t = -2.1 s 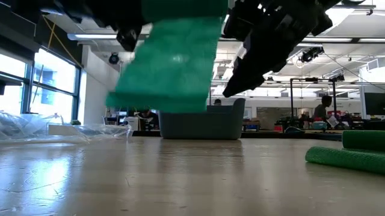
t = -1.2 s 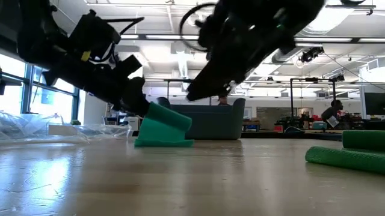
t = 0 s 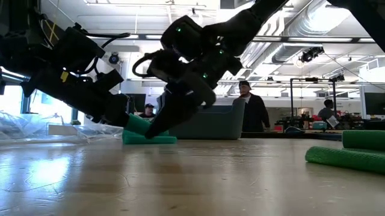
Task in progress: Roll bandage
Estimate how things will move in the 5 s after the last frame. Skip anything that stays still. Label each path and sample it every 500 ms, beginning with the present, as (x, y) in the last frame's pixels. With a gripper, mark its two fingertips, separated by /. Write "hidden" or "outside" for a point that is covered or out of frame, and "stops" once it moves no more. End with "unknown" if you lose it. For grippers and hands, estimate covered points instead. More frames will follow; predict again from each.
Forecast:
green bandage: (146, 131) (146, 131) (148, 132) (144, 131) (140, 130) (141, 130) (142, 131) (143, 131) (142, 131) (144, 128) (159, 113)
robot's left gripper: (135, 126)/(136, 126) (135, 126)/(136, 126) (132, 127)/(132, 127) (134, 124)/(134, 124) (134, 124)/(134, 124) (134, 122)/(134, 122) (134, 122)/(134, 123) (129, 125)/(129, 125) (129, 125)/(130, 125) (130, 126)/(130, 126) (139, 109)/(139, 109)
robot's right gripper: (147, 135)/(147, 135) (148, 129)/(149, 129) (156, 144)/(156, 144) (145, 130)/(145, 130) (140, 120)/(140, 120) (152, 135)/(152, 135) (148, 126)/(148, 125) (160, 145)/(160, 145) (147, 133)/(147, 133) (145, 125)/(146, 125) (167, 138)/(166, 139)

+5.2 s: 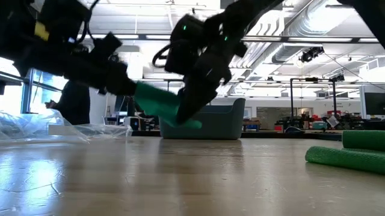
green bandage: (164, 107) (168, 105) (173, 103) (177, 94) (182, 75) (184, 59) (186, 46) (187, 31) (187, 27) (187, 29) (187, 37)
robot's left gripper: (148, 91)/(148, 91) (154, 83)/(154, 83) (138, 116)/(139, 116) (160, 99)/(160, 99) (159, 98)/(159, 98) (166, 83)/(166, 83) (173, 66)/(173, 65) (176, 38)/(176, 38) (176, 47)/(176, 46) (175, 48)/(176, 48) (173, 49)/(173, 49)
robot's right gripper: (179, 123)/(177, 124) (184, 124)/(184, 123) (190, 106)/(190, 106) (187, 85)/(187, 85) (190, 44)/(190, 44) (186, 18)/(186, 18) (182, 26)/(182, 26) (188, 14)/(188, 14) outside outside (183, 31)/(183, 31)

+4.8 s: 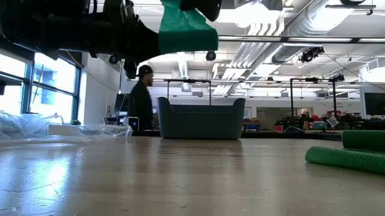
green bandage: (188, 30) (186, 47) (184, 59) (184, 56) (184, 31) (184, 7) (185, 4) (186, 6) (191, 11) (204, 8) (222, 1)
robot's left gripper: (175, 47)/(176, 47) (172, 54)/(172, 53) (170, 62)/(170, 61) (170, 63)/(170, 62) (170, 47)/(170, 46) (171, 4)/(171, 3) (172, 3)/(171, 2) (173, 6)/(173, 5) (174, 11)/(173, 9) (159, 38)/(158, 34) outside
robot's right gripper: (182, 8)/(182, 8) (184, 55)/(184, 55) (190, 68)/(190, 67) (198, 63)/(198, 61) (245, 67)/(242, 67) outside outside outside outside outside outside

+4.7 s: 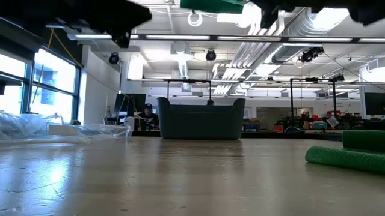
green bandage: (212, 2) (229, 0) (224, 1) (222, 2) (221, 2) (209, 4) (207, 5) (201, 12) (192, 87) (199, 111) (200, 126)
robot's left gripper: (152, 14)/(150, 11) outside outside outside outside outside outside outside (183, 73)/(183, 73) (186, 95)/(186, 95) (185, 127)/(186, 126)
robot's right gripper: outside outside outside outside outside outside outside outside (254, 12)/(248, 20) (232, 50)/(230, 56) (219, 90)/(219, 93)

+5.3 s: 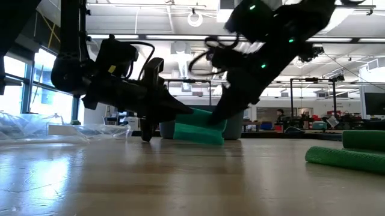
green bandage: (200, 126) (198, 127) (199, 126) (197, 127) (196, 127) (195, 126) (197, 123) (198, 119) (204, 92) (208, 68) (210, 60)
robot's left gripper: (185, 128)/(185, 127) (185, 129)/(185, 128) (184, 129)/(184, 129) (184, 129)/(184, 129) (184, 129)/(184, 128) (178, 127)/(178, 127) (174, 133)/(174, 133) (184, 124)/(184, 123) (190, 106)/(190, 106) (198, 49)/(198, 48) (198, 69)/(198, 68)
robot's right gripper: (207, 124)/(209, 123) (205, 146)/(206, 143) (213, 147)/(210, 145) (206, 138)/(207, 135) (204, 147)/(205, 144) (209, 146)/(209, 146) (203, 96)/(203, 96) (204, 91)/(204, 91) (209, 81)/(209, 81) (218, 81)/(218, 81) (215, 33)/(215, 33)

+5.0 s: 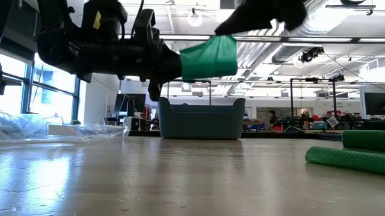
green bandage: (210, 60) (210, 54) (210, 52) (211, 56) (218, 71) (225, 81) (228, 85) (231, 78) (234, 68) (237, 61) (238, 61)
robot's left gripper: (198, 69)/(198, 68) (198, 63)/(198, 62) (198, 56)/(198, 55) (198, 56)/(198, 55) (199, 64)/(199, 64) (214, 85)/(214, 85) (214, 85)/(214, 85) (215, 86)/(215, 86) (221, 67)/(222, 67) (224, 61)/(224, 61) (224, 59)/(225, 58)
robot's right gripper: (215, 33)/(215, 33) (211, 27)/(211, 27) (216, 37)/(216, 37) (212, 42)/(212, 42) (213, 22)/(214, 31) (205, 53)/(205, 61) (213, 75)/(213, 77) (221, 61)/(221, 61) (220, 54)/(220, 54) (215, 47)/(215, 47) (221, 56)/(221, 56)

